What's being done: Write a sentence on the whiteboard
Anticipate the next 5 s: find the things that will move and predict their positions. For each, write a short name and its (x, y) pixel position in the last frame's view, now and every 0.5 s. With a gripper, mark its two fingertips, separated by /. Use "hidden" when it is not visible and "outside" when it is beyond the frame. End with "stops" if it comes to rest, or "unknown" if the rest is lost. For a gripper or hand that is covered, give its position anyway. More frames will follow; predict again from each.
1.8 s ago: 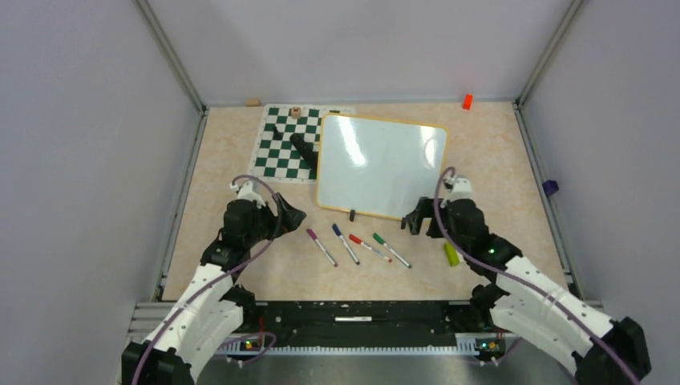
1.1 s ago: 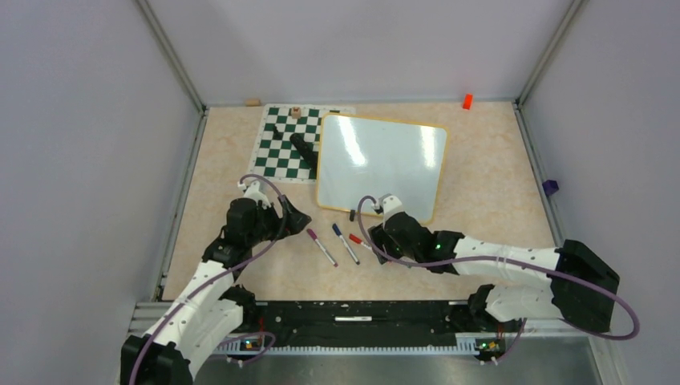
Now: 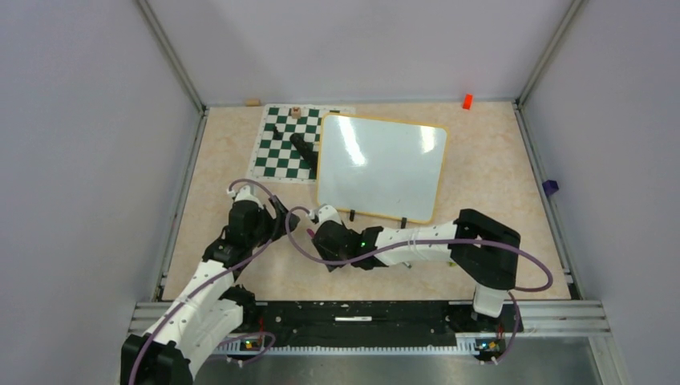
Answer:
magenta marker with white barrel: (323, 249) (323, 249) (321, 248) (321, 247) (321, 245) (325, 234) (328, 219) (328, 215) (326, 217) (360, 225) (378, 230)
magenta marker cap: (311, 233) (309, 233) (306, 234) (307, 233) (309, 231) (312, 221) (313, 207) (313, 203) (309, 206) (291, 216) (282, 230)
robot's left gripper: (275, 230)/(297, 218) (283, 230)/(303, 218) (305, 235)/(315, 225) (305, 229)/(312, 222) (309, 225)/(310, 225) (310, 219)/(311, 218) (314, 201)/(314, 199) (313, 198)/(313, 197) (311, 203)/(310, 201) (282, 208)/(282, 206) (280, 227)/(281, 226)
robot's right gripper: (325, 260)/(338, 251) (332, 259)/(333, 259) (324, 255)/(325, 254) (328, 258)/(329, 257) (329, 257)/(330, 256) (322, 252)/(344, 238) (322, 219)/(337, 214) (319, 210)/(328, 208) (327, 213)/(329, 213) (369, 222)/(371, 222) (373, 223)/(374, 222)

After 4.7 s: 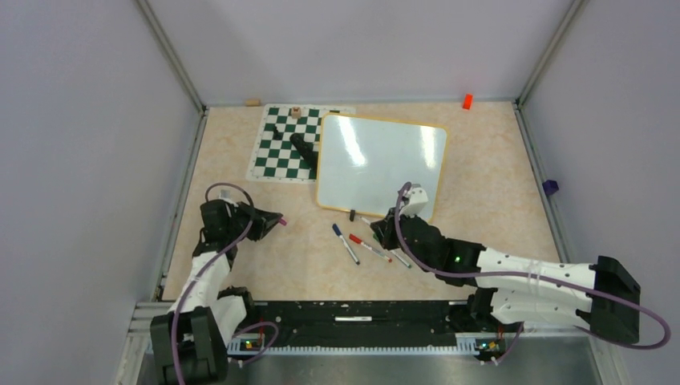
magenta marker with white barrel: (377, 229) (378, 231) (396, 226) (414, 220) (416, 220) (414, 220) (411, 220) (409, 220) (399, 226) (407, 223) (425, 222)
magenta marker cap: (282, 221) (283, 238) (292, 231) stops
robot's left gripper: (280, 217)/(281, 216) (281, 234)/(282, 232) (275, 237)/(289, 219) (290, 206)/(305, 192) (301, 185)/(310, 175) (321, 187)/(328, 178) (328, 201)/(334, 193) (324, 206)/(331, 198) (303, 207)/(313, 200) (282, 215)/(295, 211) (280, 223)/(295, 219)
robot's right gripper: (374, 223)/(376, 222) (374, 224)/(376, 223) (387, 218)/(388, 217) (404, 214)/(405, 214) (404, 215)/(406, 215) (405, 215)/(407, 215) (406, 217)/(408, 217) (408, 218)/(409, 218) (396, 224)/(398, 224) (404, 221)/(405, 221) (427, 223)/(429, 223)

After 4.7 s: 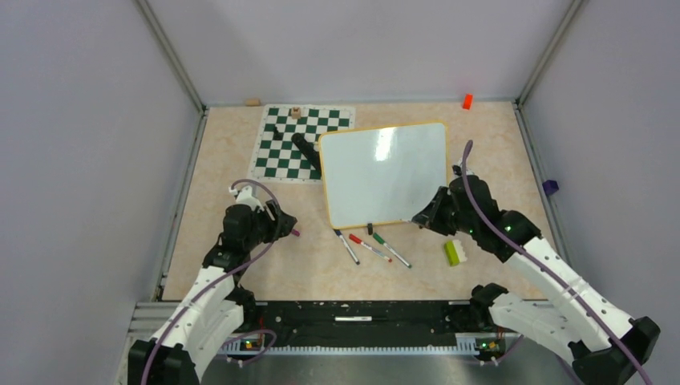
magenta marker with white barrel: (419, 221) (431, 223) (435, 228) (435, 223) (436, 218) (426, 208) (419, 201) (407, 189) (386, 172) (363, 158) (355, 153)
robot's left gripper: (280, 223)/(295, 219) (283, 223)/(299, 219) (282, 220)/(303, 219) (285, 222)/(306, 221) (289, 223)/(309, 222) (307, 203)/(323, 203) (321, 184)/(332, 187) (327, 179)/(336, 187) (334, 181)/(336, 189) (334, 184)/(335, 185) (333, 182)/(333, 182)
robot's right gripper: (416, 218)/(417, 219) (430, 221)/(432, 221) (433, 224)/(435, 224) (440, 223)/(442, 223) (437, 215)/(438, 215) (426, 205)/(428, 205) (420, 198)/(422, 198) (409, 189)/(411, 189) (388, 171)/(390, 170) (357, 154)/(359, 153) (351, 151)/(353, 151)

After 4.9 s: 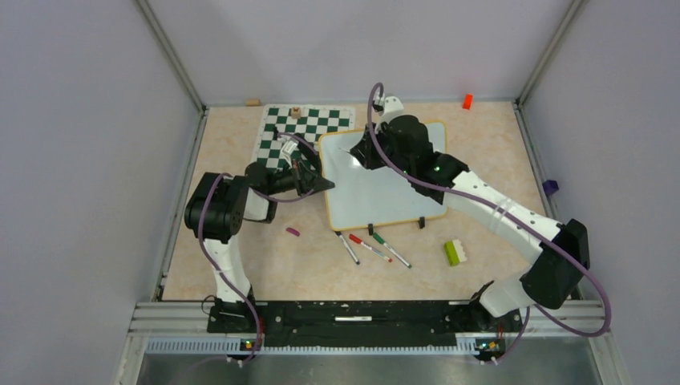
magenta marker with white barrel: (357, 154) (347, 150) (343, 149) (342, 149) (342, 149) (341, 149) (341, 150) (343, 156) (345, 161) (345, 157) (344, 152)
robot's right gripper: (352, 150)/(354, 150) (344, 146)/(346, 146) (336, 146)/(338, 145) (335, 143)/(337, 143) (334, 143)/(336, 142) (335, 143)/(337, 142) (335, 145)/(337, 144) (336, 152)/(338, 151) (341, 160)/(343, 160) (340, 158)/(342, 157) (338, 148)/(340, 147)

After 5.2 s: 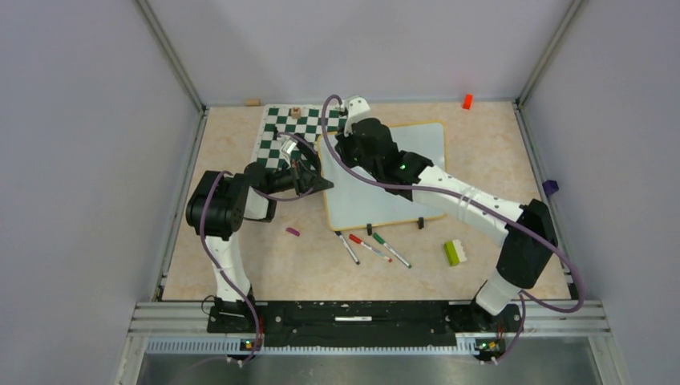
magenta marker with white barrel: (343, 150) (342, 151) (344, 150) (349, 151) (350, 153) (347, 155) (347, 154) (351, 154) (353, 157) stops
robot's right gripper: (337, 146)/(339, 145) (337, 148)/(339, 147) (340, 146)/(342, 145) (345, 146)/(347, 145) (346, 151)/(348, 150) (341, 154)/(343, 153) (341, 153)/(343, 152) (347, 150)/(349, 149) (353, 154)/(355, 153) (346, 160)/(348, 160) (339, 161)/(341, 160)

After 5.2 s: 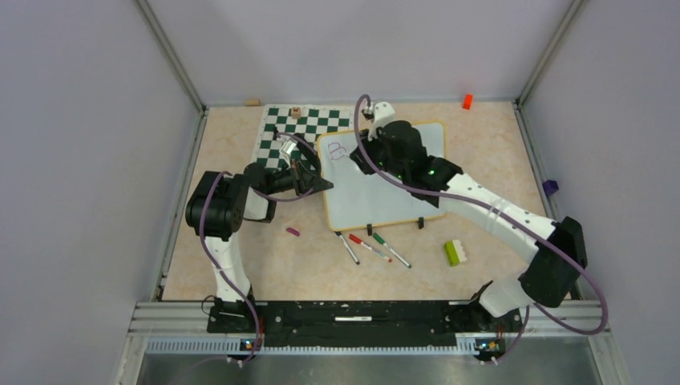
magenta marker with white barrel: (359, 157) (372, 156) (374, 158) (368, 157) (366, 155) stops
robot's right gripper: (352, 154)/(354, 153) (369, 153)/(371, 152) (373, 155)/(375, 154) (365, 155)/(367, 154) (359, 153)/(361, 152) (358, 152)/(360, 152) (359, 149)/(361, 148) (359, 150)/(361, 149) (361, 157)/(363, 156) (360, 156)/(362, 155) (361, 151)/(363, 150)

